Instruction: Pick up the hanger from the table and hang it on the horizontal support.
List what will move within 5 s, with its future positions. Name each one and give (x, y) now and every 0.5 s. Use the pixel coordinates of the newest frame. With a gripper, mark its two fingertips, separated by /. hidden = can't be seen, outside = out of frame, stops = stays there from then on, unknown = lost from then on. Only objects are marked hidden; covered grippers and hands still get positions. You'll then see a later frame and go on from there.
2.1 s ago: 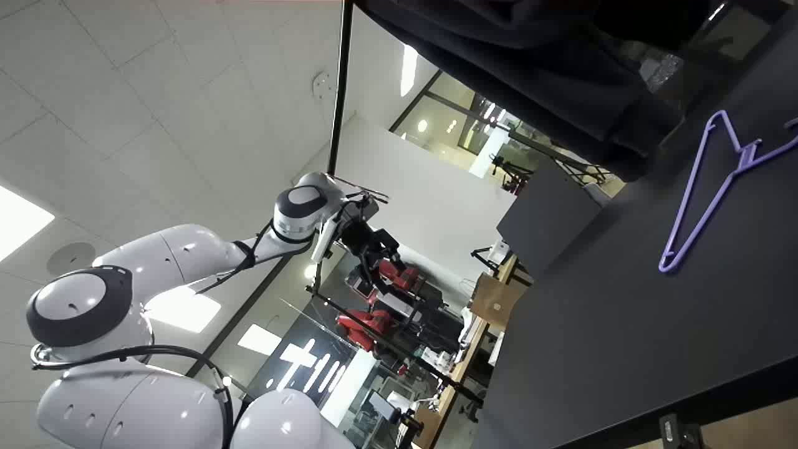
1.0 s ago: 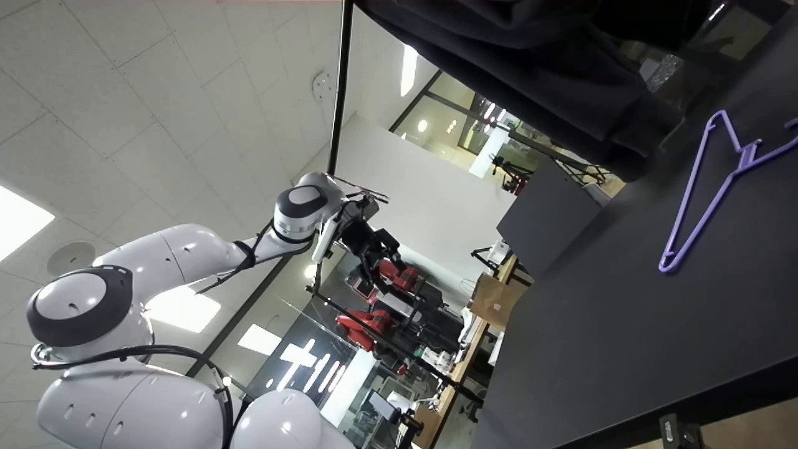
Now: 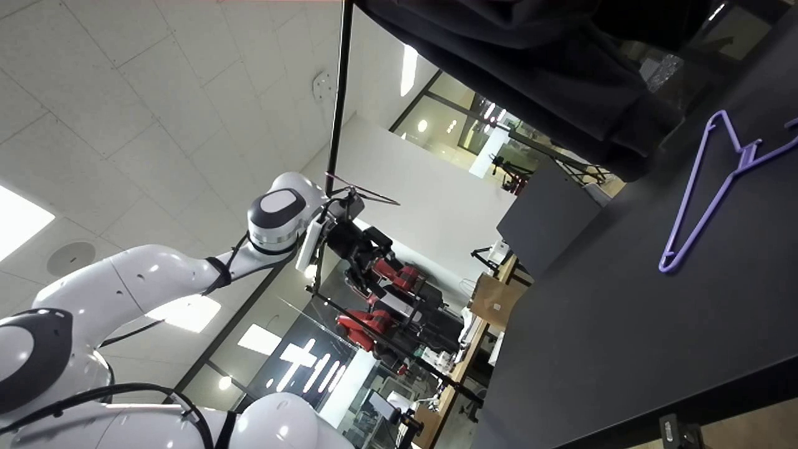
purple plastic hanger: (718, 180) (718, 180) (718, 180) (718, 180) (718, 180) (718, 180) (718, 180) (718, 180) (718, 180) (718, 180) (691, 189)
gripper: (401, 269)/(385, 294) (400, 250)/(384, 276) (421, 203)/(405, 228) (464, 177)/(446, 199) (481, 175)/(461, 196) (482, 174)/(462, 195) (536, 176)/(513, 195) (609, 189)/(582, 207) (653, 216)/(622, 233) (672, 228)/(641, 245) (673, 240)/(655, 249)

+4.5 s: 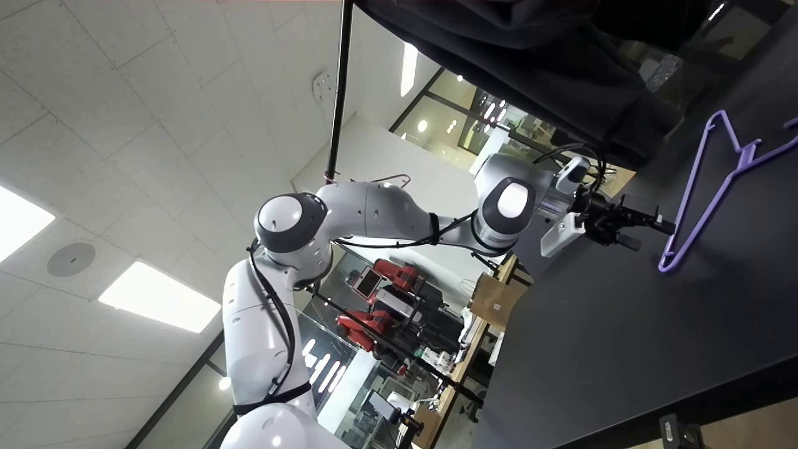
purple plastic hanger: (718, 180) (689, 190) (659, 200) (620, 208) (549, 211) (503, 218) (468, 199) (439, 177) (430, 160) (417, 153) (384, 143)
gripper: (673, 229)/(641, 246) (672, 240)/(655, 249) (659, 247)/(656, 249) (593, 259)/(591, 261) (537, 235)/(537, 239) (493, 265)/(492, 269) (465, 224)/(466, 227) (448, 190)/(449, 194) (446, 189)/(448, 193) (433, 173)/(436, 177) (401, 150)/(405, 153)

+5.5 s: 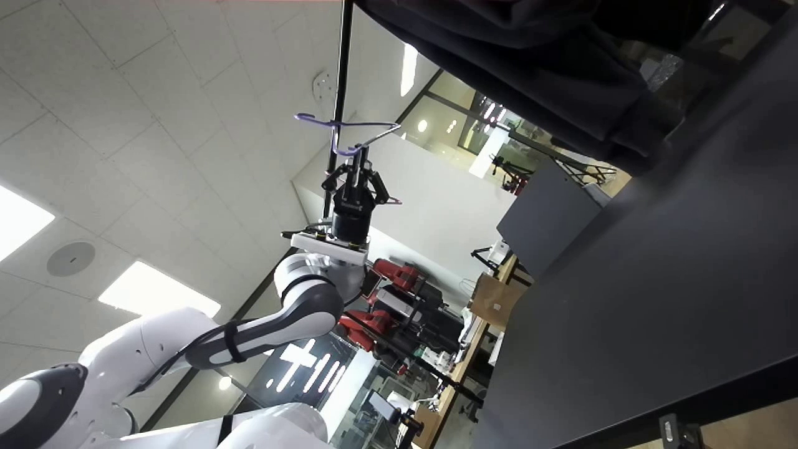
purple plastic hanger: (349, 132) (365, 137) (368, 138) (368, 138) (366, 135) (362, 130) (363, 122) (366, 115) (373, 112) (378, 131) (379, 130)
gripper: (360, 146)/(364, 147) (380, 153)/(383, 155) (380, 153)/(384, 154) (379, 152)/(383, 153) (382, 146)/(386, 147) (374, 139)/(378, 140) (373, 131)/(376, 131) (377, 121)/(380, 122) (388, 114)/(392, 115) (372, 112)/(397, 118) (366, 127)/(405, 142)

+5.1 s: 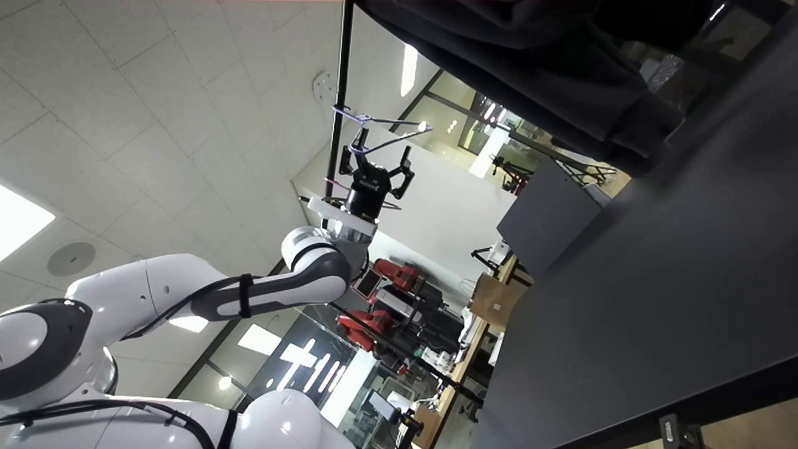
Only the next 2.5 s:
gripper: (368, 130)/(407, 146) (385, 157)/(417, 179) (397, 184)/(423, 211) (425, 186)/(445, 224) (431, 181)/(452, 227) (452, 210)/(466, 253)

